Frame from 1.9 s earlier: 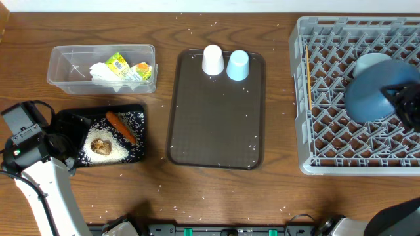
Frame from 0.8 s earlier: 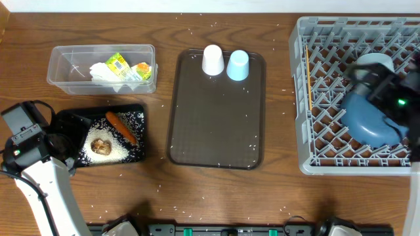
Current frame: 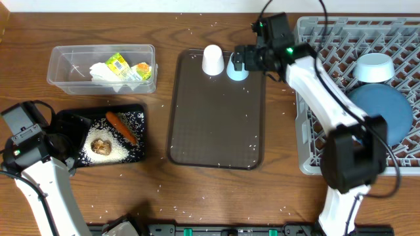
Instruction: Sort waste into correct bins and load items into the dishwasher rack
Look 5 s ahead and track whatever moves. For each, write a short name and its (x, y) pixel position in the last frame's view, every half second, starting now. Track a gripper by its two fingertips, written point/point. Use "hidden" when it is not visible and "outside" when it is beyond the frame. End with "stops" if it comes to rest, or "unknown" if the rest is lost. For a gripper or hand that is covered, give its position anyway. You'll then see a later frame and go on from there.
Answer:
light blue cup: (238, 66) (238, 66) (238, 65) (241, 62) (258, 55) (363, 56) hidden hidden hidden hidden hidden
robot's right gripper: (233, 57)/(261, 56) (226, 61)/(253, 56) (230, 64)/(252, 59) (233, 63)/(250, 59) (247, 41)/(265, 38) (371, 24)/(394, 30) outside outside outside (266, 15)/(300, 8) (201, 46)/(227, 33)

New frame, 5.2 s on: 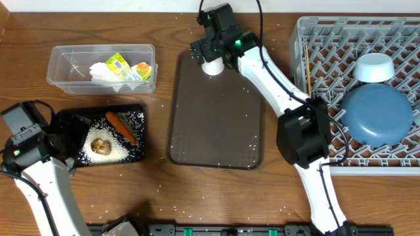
pale pink cup: (213, 60) (212, 60) (213, 59) (237, 42) (324, 12) hidden (406, 81) stops
robot's right gripper: (195, 49)/(220, 36) (196, 60)/(220, 49) (203, 59)/(219, 52) (220, 30)/(236, 26) (358, 6)/(379, 10) outside outside (409, 38)/outside (369, 45)/(406, 61) (329, 102)/(368, 114) (312, 139)/(347, 148)

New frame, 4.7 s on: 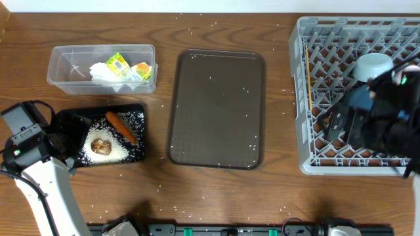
robot's left gripper: (72, 153)/(86, 121) (72, 153)/(86, 121) (72, 153)/(86, 121) (72, 153)/(86, 121) (72, 153)/(86, 121) (72, 153)/(86, 121) (72, 153)/(86, 121) (72, 153)/(86, 121) (72, 153)/(86, 121) (72, 153)/(86, 121) (77, 152)/(94, 121)
robot's right gripper: (319, 122)/(358, 132) (309, 144)/(344, 153) (308, 144)/(343, 153) (309, 131)/(344, 139) (293, 139)/(325, 131) (288, 139)/(321, 126) (303, 134)/(338, 130) stops

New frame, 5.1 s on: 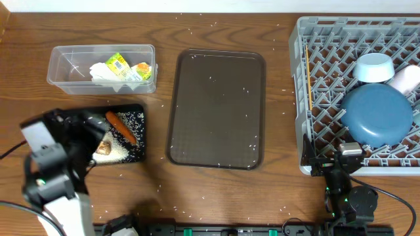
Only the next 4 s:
robot's left gripper: (83, 141)/(102, 112) (110, 137)/(135, 119) (110, 137)/(138, 125) (114, 134)/(145, 128) (114, 136)/(146, 131) stops

